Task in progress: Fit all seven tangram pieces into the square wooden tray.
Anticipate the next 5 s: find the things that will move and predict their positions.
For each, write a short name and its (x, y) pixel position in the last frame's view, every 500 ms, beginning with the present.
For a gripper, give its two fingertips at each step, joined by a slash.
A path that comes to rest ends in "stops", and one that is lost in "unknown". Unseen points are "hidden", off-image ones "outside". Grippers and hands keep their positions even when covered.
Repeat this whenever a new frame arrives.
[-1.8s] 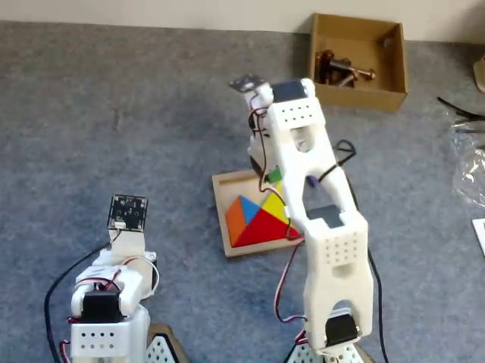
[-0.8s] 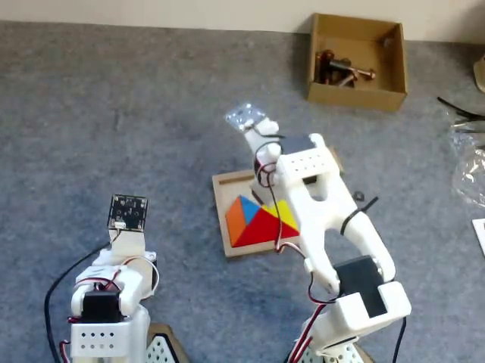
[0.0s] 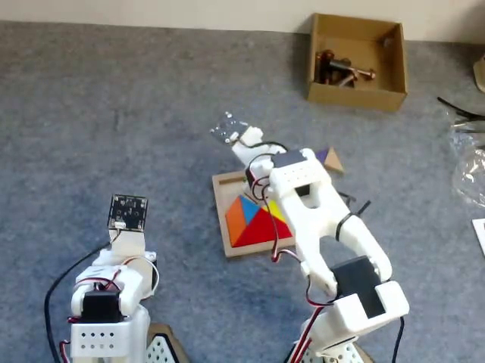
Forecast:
right gripper: (254, 202)/(275, 188) (252, 205)/(273, 190) (250, 207)/(270, 192) (250, 206)/(270, 191) (250, 203)/(271, 189) (251, 201)/(271, 186) (259, 191)/(279, 178) (263, 200)/(282, 187) (263, 207)/(282, 194) (283, 189)/(304, 179) (299, 171)/(323, 167)

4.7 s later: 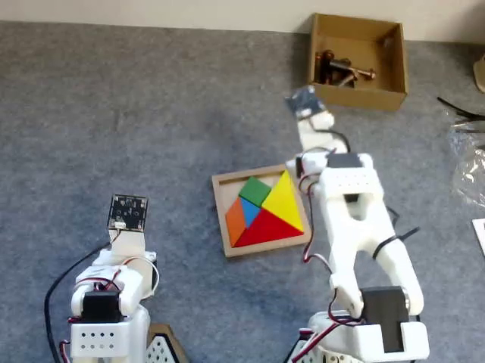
right gripper: (297, 177)/(320, 169) (300, 166)/(326, 165) (298, 165)/(325, 164) (295, 164)/(323, 163) (293, 163)/(322, 162) (292, 162)/(322, 162) (292, 161)/(322, 162) (293, 162)/(322, 162) (299, 159)/(327, 157) (307, 154)/(333, 149) (315, 148)/(339, 141)

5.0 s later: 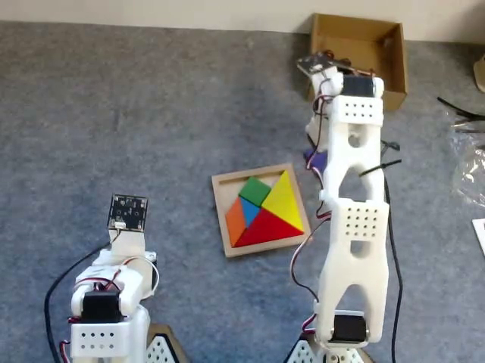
purple triangle tangram piece: (318, 160) (317, 159) (316, 158) (311, 157) (307, 158) stops
right gripper: (315, 148)/(339, 141) (324, 155)/(347, 149) (329, 160)/(352, 155) (321, 154)/(347, 150) (315, 153)/(343, 150) (317, 155)/(345, 153) (320, 155)/(348, 154) (318, 157)/(346, 155) (317, 157)/(344, 155) (321, 157)/(346, 155) (322, 158)/(345, 155)

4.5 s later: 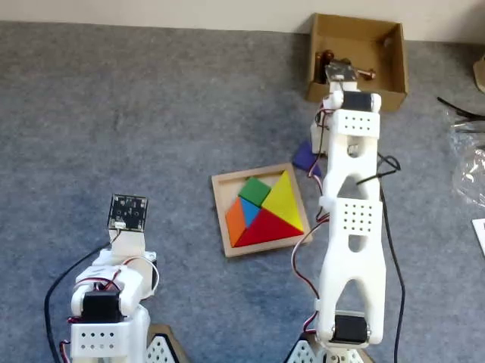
right gripper: (321, 157)/(346, 155) (322, 158)/(345, 155) (324, 159)/(344, 155) (324, 158)/(343, 153) (319, 151)/(337, 144) (301, 148)/(317, 139) (276, 142)/(291, 132) (275, 158)/(288, 146) (274, 175)/(284, 160) (271, 178)/(280, 164) (271, 191)/(277, 174)

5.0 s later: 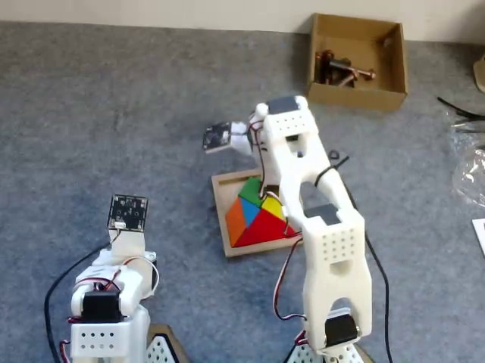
right gripper: (271, 191)/(277, 174) (271, 190)/(276, 173) (271, 189)/(275, 173) (270, 188)/(274, 171) (268, 184)/(273, 166) (266, 179)/(272, 161) (269, 166)/(283, 150) (289, 154)/(309, 142) (293, 161)/(317, 154) (288, 163)/(314, 157) (284, 163)/(312, 159)

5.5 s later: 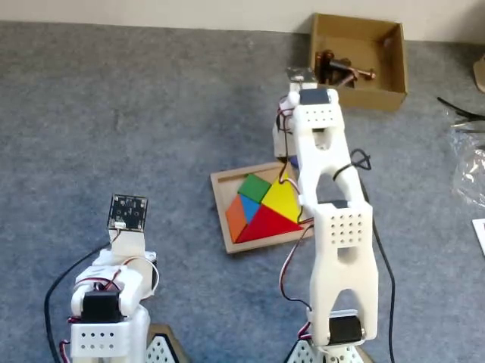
purple triangle tangram piece: (304, 157) (305, 157) (314, 157) stops
right gripper: (284, 163)/(312, 160) (286, 162)/(313, 160) (300, 161)/(326, 161) (300, 159)/(326, 162) (300, 152)/(328, 157) (299, 149)/(327, 155) (297, 152)/(325, 159) (297, 154)/(325, 161) (303, 156)/(329, 161) (304, 161)/(329, 157) (305, 165)/(329, 154)

